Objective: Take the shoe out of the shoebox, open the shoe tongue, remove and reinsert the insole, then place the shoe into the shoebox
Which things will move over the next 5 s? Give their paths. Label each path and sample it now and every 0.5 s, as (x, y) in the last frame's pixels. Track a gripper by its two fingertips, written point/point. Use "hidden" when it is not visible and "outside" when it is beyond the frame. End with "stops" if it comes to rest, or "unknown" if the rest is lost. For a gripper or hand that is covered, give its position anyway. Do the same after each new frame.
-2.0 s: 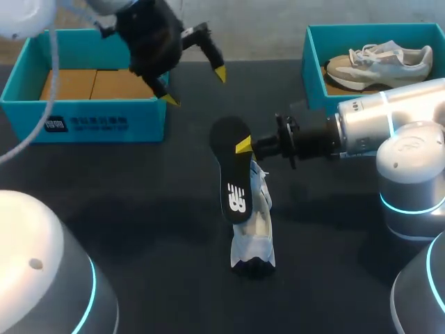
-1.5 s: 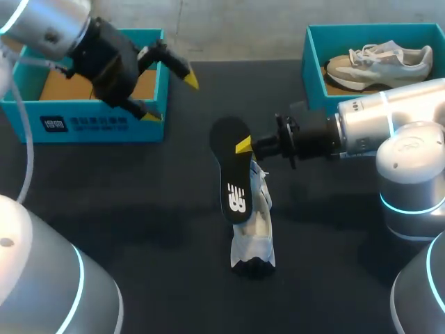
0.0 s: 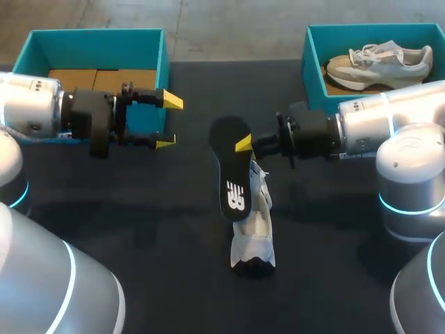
robot's left gripper: (182, 107)/(175, 138) (187, 116)/(181, 147) (195, 124)/(192, 154) (206, 137)/(205, 157) (215, 137)/(214, 151) (220, 136)/(220, 147) (224, 140)/(224, 148) (225, 141)/(225, 147) (229, 142)/(229, 147) stops

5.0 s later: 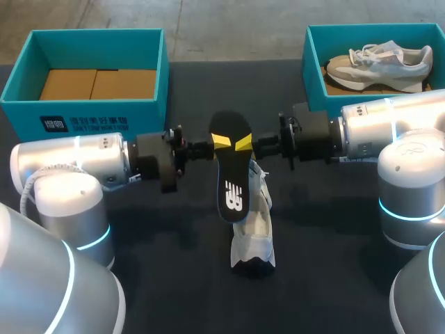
black insole with white logo: (232, 165) (228, 170) (224, 175) (220, 183) (216, 201) (213, 228) (216, 239) (220, 240) (226, 250) (231, 250) (237, 250)
robot's left gripper: (229, 143)/(229, 145) (229, 143)/(229, 144) (226, 148)/(225, 150) (221, 157)/(220, 159) (219, 175)/(219, 178) (224, 204)/(223, 206) (228, 216)/(227, 218) (231, 218)/(230, 221) (237, 231)/(236, 234) (243, 230)/(242, 233) (249, 231)/(248, 234)
robot's right gripper: (236, 149)/(236, 150) (234, 142)/(239, 157) (247, 139)/(258, 169) (268, 152)/(283, 182) (284, 174)/(304, 202) (290, 187)/(314, 212) (290, 197)/(317, 221) (288, 199)/(316, 221) (282, 215)/(312, 234) (275, 228)/(305, 246) (273, 230)/(302, 247)

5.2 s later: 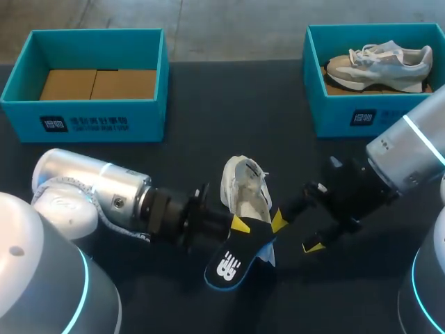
black insole with white logo: (239, 250) (241, 249) (242, 251) (246, 255) (248, 252) (249, 250) (250, 247) (251, 244) (253, 241) stops
robot's right gripper: (274, 231)/(302, 248) (274, 231)/(303, 248) (274, 231)/(303, 249) (278, 231)/(306, 248) (284, 234)/(310, 251) stops

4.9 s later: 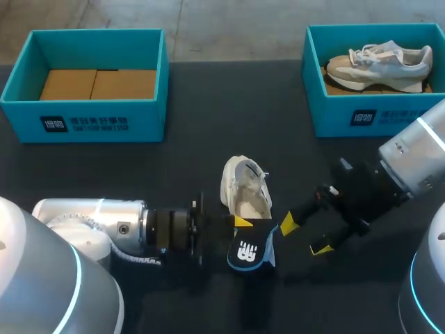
black insole with white logo: (252, 241) (251, 239) (251, 237) (252, 235) (252, 232) (252, 229) (253, 229) (254, 231) (255, 235) stops
robot's left gripper: (252, 227)/(252, 229) (252, 225)/(252, 227) (250, 224)/(250, 226) (250, 225)/(250, 227) (251, 224)/(251, 226) (250, 221)/(250, 223) (250, 221)/(250, 223) (251, 222)/(251, 224) (252, 222)/(252, 225) (254, 219)/(254, 228) (256, 218)/(256, 229)

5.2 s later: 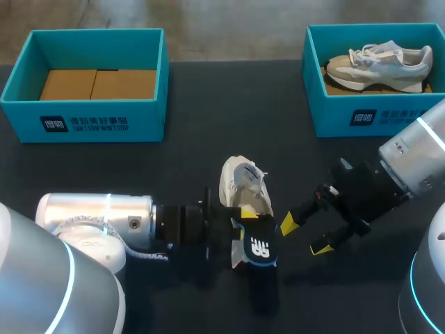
black insole with white logo: (257, 237) (257, 230) (259, 225) (257, 225) (255, 221) (255, 218) (256, 218) (256, 219) (256, 219) (255, 218) (253, 216)
robot's left gripper: (257, 219)/(256, 228) (259, 217)/(259, 225) (261, 220)/(261, 223) (259, 221)/(259, 224) (257, 219)/(257, 222) (254, 216)/(255, 219) (257, 214)/(257, 221) (261, 215)/(261, 224) stops

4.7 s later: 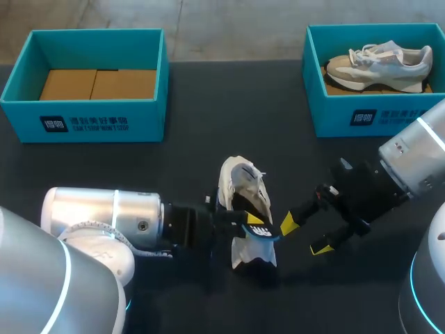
robot's left gripper: (262, 224)/(261, 226) (262, 223)/(261, 225) (259, 221)/(259, 223) (262, 217)/(262, 222) (264, 218)/(263, 223) (264, 222)/(263, 224) (257, 219)/(257, 221) (258, 216)/(258, 218) (261, 210)/(260, 221) (261, 214)/(260, 221) (257, 219)/(256, 222)

